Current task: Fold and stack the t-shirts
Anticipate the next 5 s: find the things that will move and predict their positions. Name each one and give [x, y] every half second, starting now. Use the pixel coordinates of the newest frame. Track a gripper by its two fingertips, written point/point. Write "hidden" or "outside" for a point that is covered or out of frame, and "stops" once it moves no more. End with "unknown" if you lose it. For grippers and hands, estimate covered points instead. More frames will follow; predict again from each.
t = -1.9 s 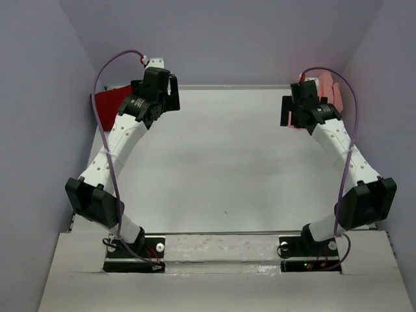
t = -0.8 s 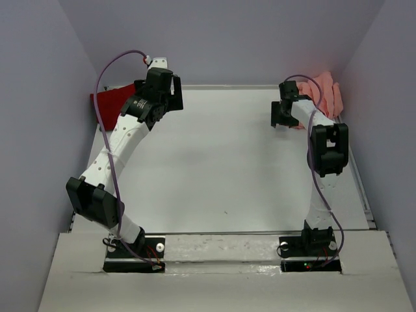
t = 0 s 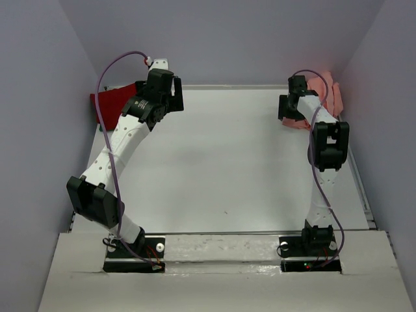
pink t-shirt: [317, 103] [317, 103] [317, 103] [312, 104] [287, 108] [244, 126] [217, 146] [254, 132] [250, 116] [226, 141] [232, 142]
robot's left gripper: [152, 104]/[176, 102] [152, 104]/[176, 102] [152, 103]/[176, 102] [152, 109]/[175, 107] [148, 120]/[171, 118] [143, 122]/[166, 117] [139, 122]/[163, 116] stops
robot's right gripper: [283, 120]/[296, 120] [281, 123]/[292, 123] [283, 124]/[289, 124] [289, 123]/[289, 123] [291, 68]/[291, 68] [237, 76]/[237, 76] [254, 55]/[254, 55] [276, 39]/[276, 39] [257, 23]/[257, 23] [253, 14]/[253, 14] [306, 55]/[306, 55]

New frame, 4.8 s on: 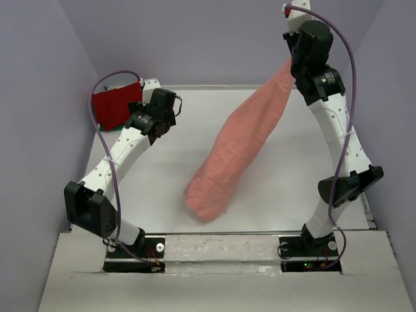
pink t-shirt: [239, 144] [220, 138] [201, 131] [185, 142] [219, 147] [218, 142] [194, 147] [227, 133] [289, 108] stops
robot's left gripper: [140, 123]/[163, 118] [140, 121]/[163, 117] [137, 122]/[160, 117] [117, 113]/[141, 102] [82, 102]/[104, 88] [65, 105]/[88, 87] [70, 106]/[93, 90] [76, 104]/[99, 90] [89, 104]/[112, 93] [98, 102]/[122, 91] [102, 101]/[126, 91]
robot's right gripper: [304, 35]/[304, 35] [294, 71]/[294, 71] [218, 58]/[218, 58] [242, 26]/[242, 26] [252, 22]/[252, 22] [186, 61]/[186, 61] [191, 55]/[191, 55] [306, 55]/[306, 55] [273, 73]/[297, 64] [273, 96]/[280, 94] [249, 125]/[256, 123]

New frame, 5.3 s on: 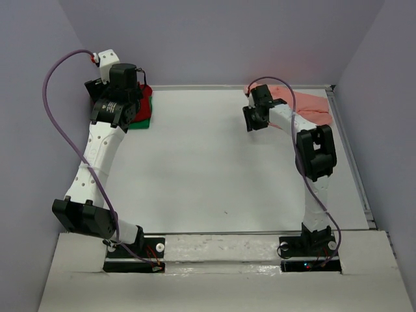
pink t-shirt: [289, 108] [289, 108] [289, 108] [289, 108] [289, 108] [289, 108] [289, 108] [289, 108] [289, 108] [284, 105] [263, 96]
robot's left gripper: [103, 101]/[127, 91] [105, 101]/[129, 92] [107, 101]/[131, 92] [110, 101]/[134, 93] [113, 104]/[137, 96] [114, 102]/[137, 95] [114, 102]/[137, 94] [113, 102]/[137, 94] [113, 102]/[137, 94] [117, 104]/[141, 96] [127, 109]/[151, 103]
robot's right gripper: [249, 130]/[256, 128] [253, 122]/[264, 120] [250, 121]/[260, 119] [251, 122]/[264, 120] [253, 118]/[267, 115] [252, 115]/[264, 112] [252, 117]/[263, 115] [254, 121]/[265, 119] [257, 118]/[258, 118] [259, 116]/[259, 116] [262, 49]/[262, 49]

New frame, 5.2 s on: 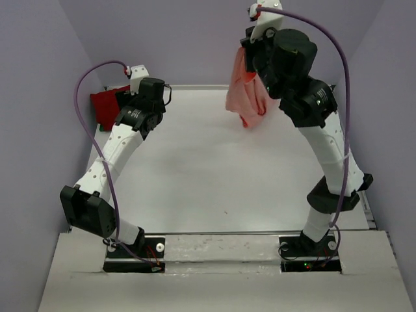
pink t-shirt: [255, 92] [186, 140] [253, 155] [286, 152] [288, 150] [288, 150] [288, 150] [288, 150] [288, 150] [288, 150] [277, 146]
robot's right gripper: [249, 38]/[249, 38] [234, 37]/[234, 37] [316, 47]/[316, 47] [278, 98]/[294, 93] [259, 96]/[275, 92] [247, 162]/[260, 158] [242, 183]/[253, 180] [241, 181]/[251, 178] [244, 176]/[253, 174] [247, 175]/[252, 174] [250, 173]/[250, 173]

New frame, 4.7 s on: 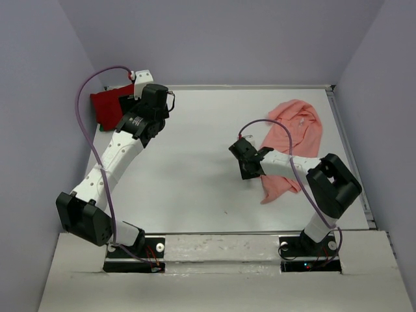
pink t-shirt: [288, 150] [269, 144] [252, 138] [250, 135] [263, 135] [270, 135] stops
robot's left gripper: [131, 114]/[155, 109] [132, 116]/[156, 111] [140, 118]/[164, 114] [170, 137]/[193, 136] [173, 150]/[195, 149] [186, 159]/[209, 159] [202, 174]/[224, 176] [208, 180]/[226, 182] [211, 175]/[224, 176] [211, 175]/[224, 177] [214, 178]/[225, 178]
robot's right gripper: [247, 175]/[250, 174] [245, 139]/[245, 139] [283, 50]/[283, 50] [296, 65]/[296, 65] [329, 74]/[329, 74] [327, 88]/[327, 88] [324, 89]/[324, 89] [322, 90]/[322, 90] stops

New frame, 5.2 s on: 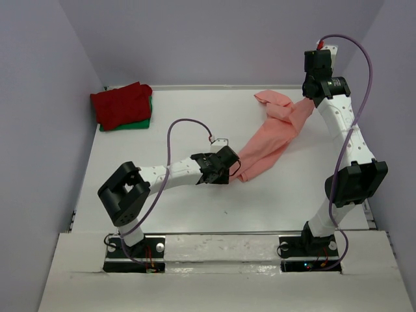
pink t-shirt: [270, 136] [270, 136] [270, 136] [255, 130] [249, 135] [230, 112] [227, 98] [217, 118] [216, 120] [227, 100] [237, 92]
robot's left gripper: [215, 178]/[225, 179] [217, 181]/[222, 182] [214, 179]/[214, 179] [188, 122]/[188, 122] [138, 113]/[138, 113] [110, 72]/[110, 72] [119, 66]/[119, 66] [62, 75]/[62, 75] [108, 38]/[108, 38] [102, 51]/[102, 51] [86, 73]/[86, 73]
robot's right gripper: [319, 91]/[319, 91] [318, 92]/[318, 92] [317, 96]/[317, 96] [323, 83]/[323, 83] [351, 72]/[351, 72] [335, 16]/[335, 16] [357, 13]/[357, 13] [406, 32]/[406, 32] [331, 1]/[331, 1] [363, 10]/[363, 10] [382, 32]/[382, 32]

